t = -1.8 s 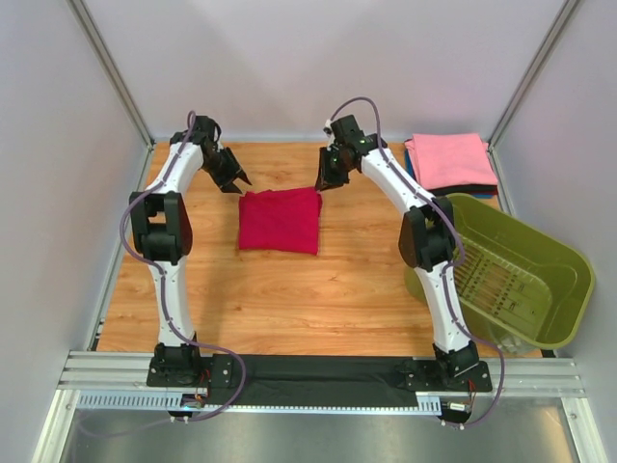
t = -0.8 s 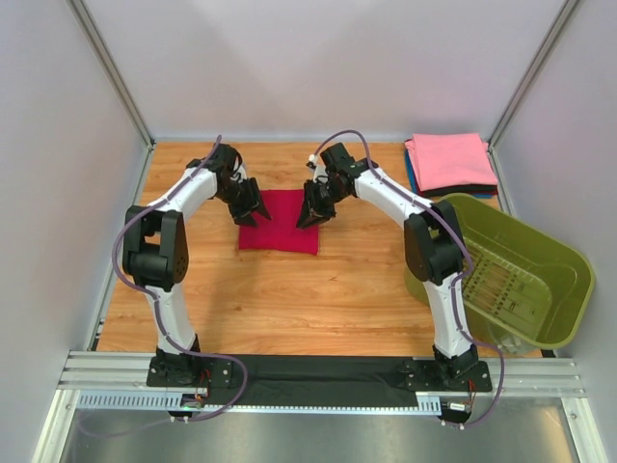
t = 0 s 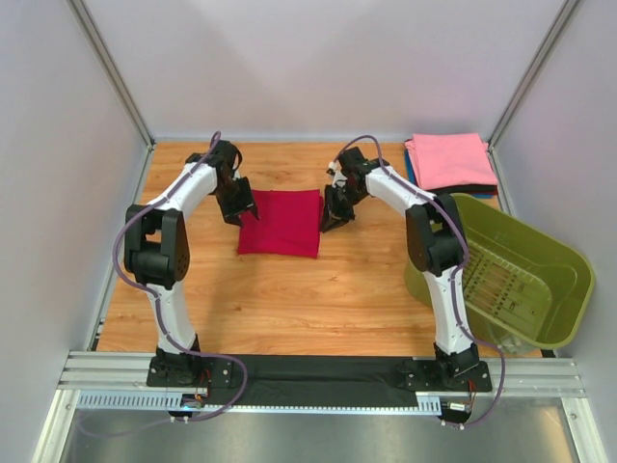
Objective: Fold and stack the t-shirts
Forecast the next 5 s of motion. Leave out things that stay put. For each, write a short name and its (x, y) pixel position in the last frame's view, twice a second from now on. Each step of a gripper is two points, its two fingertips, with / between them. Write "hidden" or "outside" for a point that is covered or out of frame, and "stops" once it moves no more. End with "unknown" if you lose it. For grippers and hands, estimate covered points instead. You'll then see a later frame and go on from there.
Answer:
crimson folded t-shirt: (280, 223) (280, 223) (280, 224) (281, 226) (281, 227) (281, 227) (280, 227) (284, 225) (310, 215) (361, 193) (385, 178)
robot's left gripper: (244, 225)/(258, 219) (237, 242)/(251, 236) (230, 242)/(244, 236) (253, 241)/(265, 234) (244, 238)/(257, 231) (237, 254)/(251, 247) (241, 247)/(254, 240) (243, 241)/(256, 234) (243, 241)/(256, 234) (244, 245)/(257, 238) (249, 246)/(262, 239)
robot's right gripper: (320, 231)/(322, 231) (274, 225)/(275, 226) (286, 241)/(288, 242) (296, 249)/(298, 249) (309, 239)/(317, 242) (312, 212)/(328, 215) (308, 224)/(321, 227) (309, 230)/(310, 230) (344, 208)/(344, 208) (391, 184)/(391, 184) (410, 168)/(410, 168)

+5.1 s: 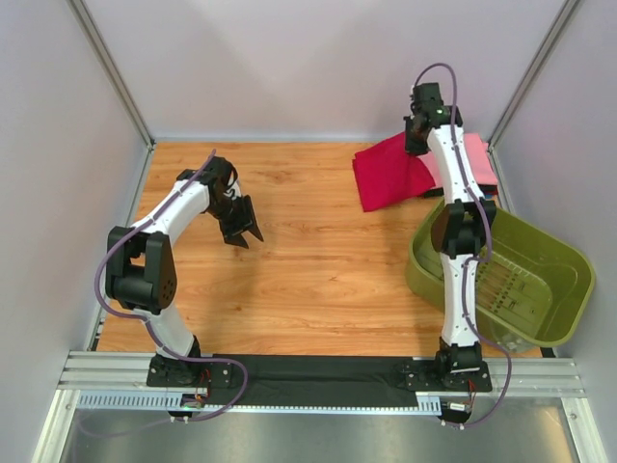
crimson folded t-shirt: (391, 174) (430, 162) stops
green plastic basket: (500, 270) (500, 262) (498, 260) (497, 260) (499, 265) (500, 276) (458, 272) (386, 266) (377, 267) (377, 267) (324, 209)
robot's left gripper: (249, 246)/(262, 240) (246, 240)/(260, 235) (250, 238)/(264, 232) (259, 241)/(273, 237) (253, 244)/(267, 240) (252, 244)/(266, 240) (223, 235)/(238, 229) (232, 221)/(244, 215) (296, 209)/(307, 211) (320, 235)/(326, 238) (274, 210)/(274, 210)
robot's right gripper: (415, 156)/(415, 156) (487, 142)/(502, 148) (462, 160)/(476, 167) (445, 157)/(461, 165) (424, 214)/(438, 220) (432, 231)/(433, 232) (371, 250)/(372, 251) (299, 284)/(300, 283) (308, 274)/(328, 268) (421, 165)/(440, 176) (467, 140)/(481, 153)

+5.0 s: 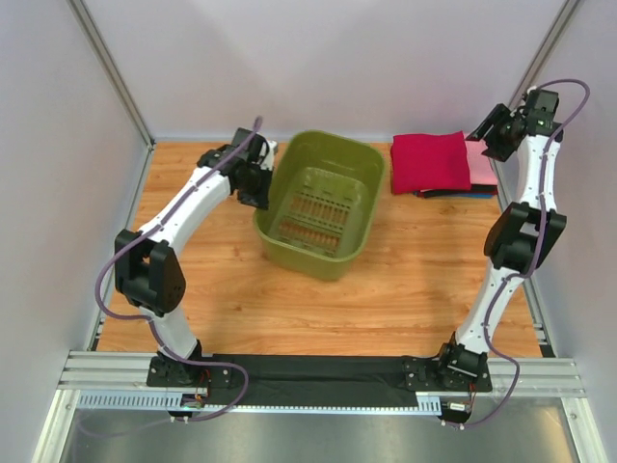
crimson folded t-shirt: (430, 162) (430, 162) (430, 162) (430, 161) (442, 152) (460, 152) stops
green plastic basket: (319, 205) (285, 192) (275, 187) (275, 187) (275, 187) (275, 187) (276, 187) (281, 185) stops
robot's left gripper: (268, 208)/(268, 208) (228, 204)/(229, 204) (223, 200)/(230, 199) (223, 200)/(230, 199) (223, 200)/(231, 199) (223, 205)/(231, 203) (225, 203)/(233, 202) (232, 202)/(240, 200) stops
robot's right gripper: (468, 139)/(482, 152) (462, 152)/(474, 163) (455, 155)/(463, 163) (457, 156)/(457, 156) (470, 131)/(470, 131) (485, 144)/(487, 146) (488, 147)/(499, 157) (426, 154)/(447, 152) (426, 164)/(444, 155) (422, 177)/(436, 164) (434, 162)/(435, 161)

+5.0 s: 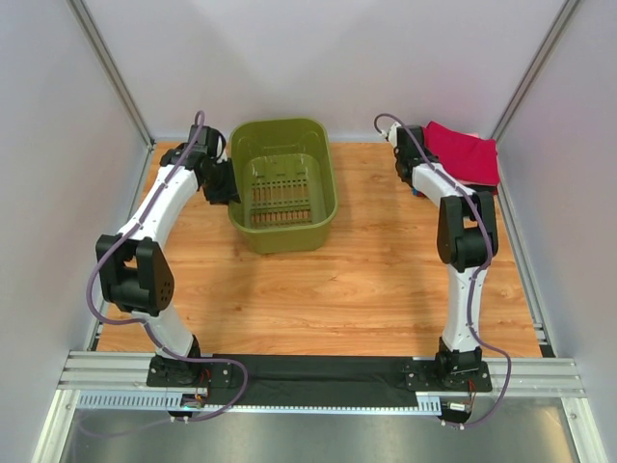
green plastic basket: (282, 185) (283, 185) (284, 185) (286, 185) (288, 185) (300, 193) (354, 235) (403, 237) (441, 247) (455, 254) (485, 257)
robot's left gripper: (232, 203)/(239, 200) (232, 203)/(240, 201) (233, 205)/(241, 203) (234, 203)/(242, 201) (235, 204)/(242, 201) (246, 204)/(246, 204) (293, 246)/(293, 246) (345, 235)/(345, 235) (381, 255)/(392, 253) (269, 224)/(282, 218) (254, 226)/(268, 221)
robot's right gripper: (435, 161)/(435, 160) (450, 152)/(451, 152) (434, 168)/(435, 168) (423, 179)/(431, 175) (440, 158)/(441, 158) (433, 172)/(440, 172) (473, 112)/(490, 119) (473, 145)/(489, 153) (450, 190)/(464, 196) (343, 220)/(354, 221) (412, 253)/(423, 254)

